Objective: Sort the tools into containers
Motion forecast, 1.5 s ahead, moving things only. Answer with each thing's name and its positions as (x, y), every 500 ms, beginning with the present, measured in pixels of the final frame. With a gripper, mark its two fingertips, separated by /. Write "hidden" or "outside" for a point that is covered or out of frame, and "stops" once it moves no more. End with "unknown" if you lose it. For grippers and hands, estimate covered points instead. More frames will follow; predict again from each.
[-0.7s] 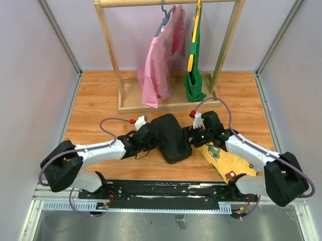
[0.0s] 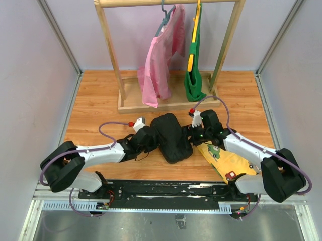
robot's left gripper: (155, 145)/(166, 140) (157, 144)/(165, 139) (140, 133)/(153, 130) (120, 131)/(135, 129)
robot's right gripper: (177, 145)/(187, 141) (176, 145)/(186, 141) (182, 137)/(196, 132) (205, 136)/(222, 132)

